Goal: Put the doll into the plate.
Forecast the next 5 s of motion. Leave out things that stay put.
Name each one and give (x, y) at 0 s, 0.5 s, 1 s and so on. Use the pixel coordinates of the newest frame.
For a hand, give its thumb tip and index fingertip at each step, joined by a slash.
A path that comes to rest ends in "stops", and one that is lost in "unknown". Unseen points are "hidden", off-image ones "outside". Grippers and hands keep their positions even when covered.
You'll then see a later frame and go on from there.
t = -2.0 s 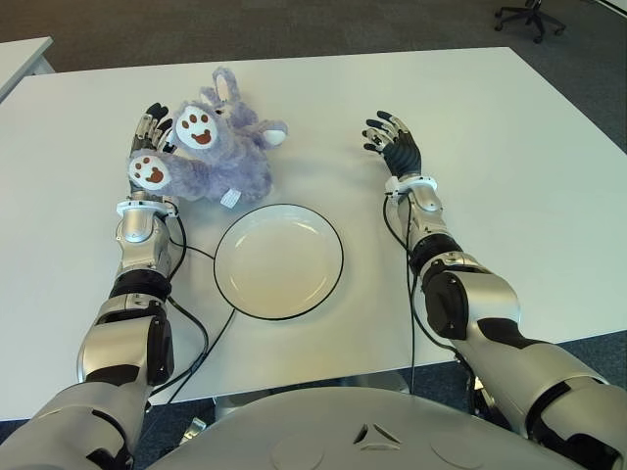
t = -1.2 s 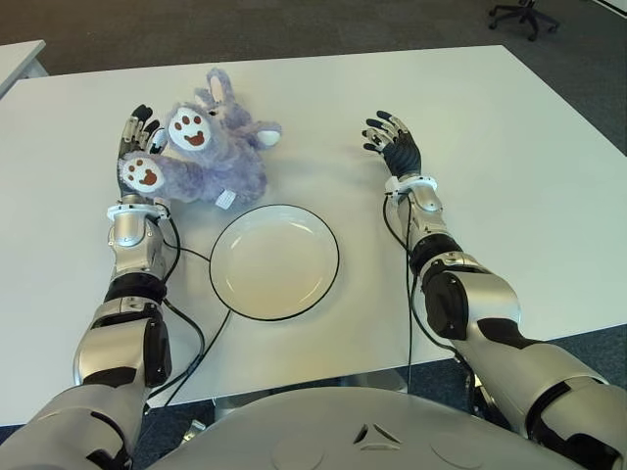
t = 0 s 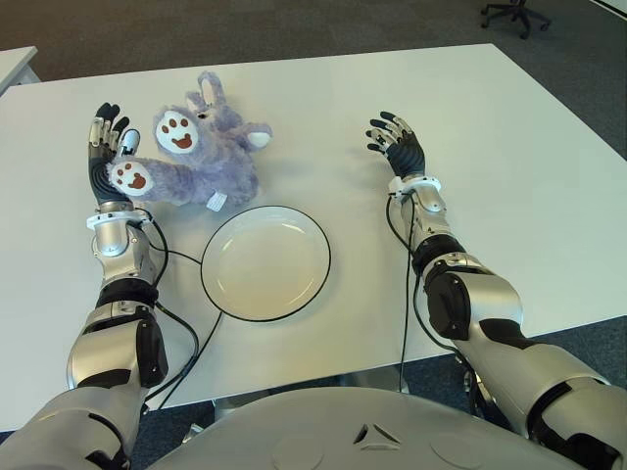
left robot hand: (133, 131)/(107, 104) (128, 131)/(98, 100) (126, 132)/(86, 98) (121, 131)/(79, 99) (115, 130)/(74, 98) (108, 128)/(73, 96) (111, 129)/(81, 93) (111, 134)/(81, 89) (111, 136)/(80, 86) (112, 139)/(85, 79) (113, 141)/(78, 82)

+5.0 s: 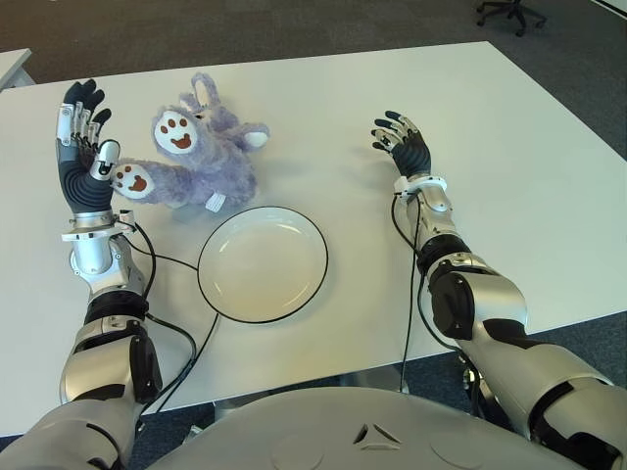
purple plush bunny doll: (196, 155) (197, 154) (198, 153) (200, 153) (203, 153) (207, 153) (210, 151) (211, 150) stops
left robot hand: (113, 141)/(78, 82) (117, 141)/(88, 76) (121, 142)/(97, 69) (136, 143)/(117, 68) (145, 142)/(132, 71) (163, 150)/(152, 77) (182, 158)/(173, 84) (194, 164)/(187, 90) (202, 167)/(193, 95) (208, 167)/(200, 100) (213, 164)/(206, 105)

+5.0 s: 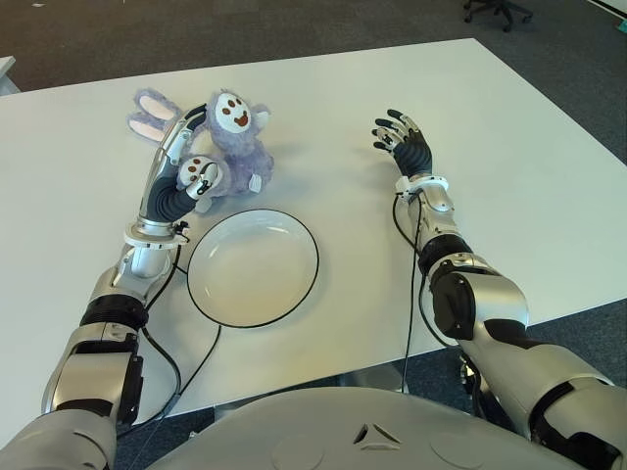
left robot hand: (213, 164)/(206, 105) (213, 162)/(208, 109) (213, 160)/(209, 113) (218, 160)/(214, 117) (227, 164)/(220, 119) (238, 172)/(229, 121) (241, 172)/(230, 119) (238, 170)/(226, 114) (236, 168)/(221, 110) (235, 167)/(221, 110) (236, 167)/(226, 115)

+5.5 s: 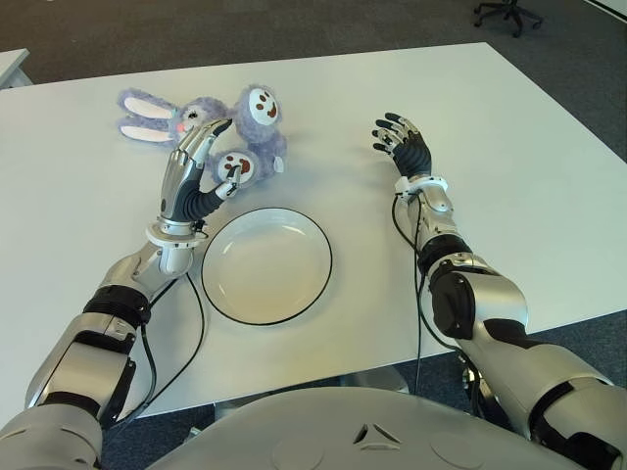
left robot hand: (238, 167)/(231, 119) (242, 173)/(239, 123) (247, 180)/(245, 126) (251, 188)/(253, 134) (254, 194)/(262, 145) (250, 190)/(261, 149) (240, 181)/(253, 148) (222, 164)/(237, 140) (213, 157)/(229, 134) (204, 155)/(224, 141) (200, 153)/(219, 138)

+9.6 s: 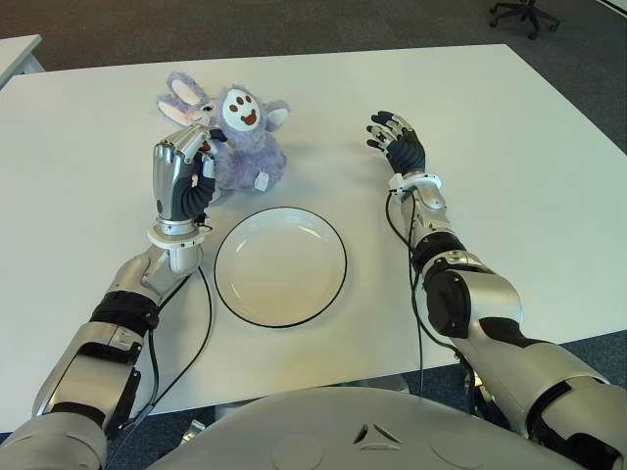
purple plush bunny doll: (226, 138) (227, 138) (228, 137) (228, 135) (229, 132) (230, 127) (230, 125) (233, 129) (237, 135) (241, 139) (242, 140)
left robot hand: (208, 154)/(226, 139) (210, 154)/(229, 139) (214, 153)/(231, 138) (215, 150)/(233, 134) (215, 142)/(234, 126) (212, 130)/(232, 112) (209, 119)/(230, 100) (206, 111)/(229, 90) (202, 105)/(228, 80) (207, 108)/(233, 86) (208, 106)/(235, 84)

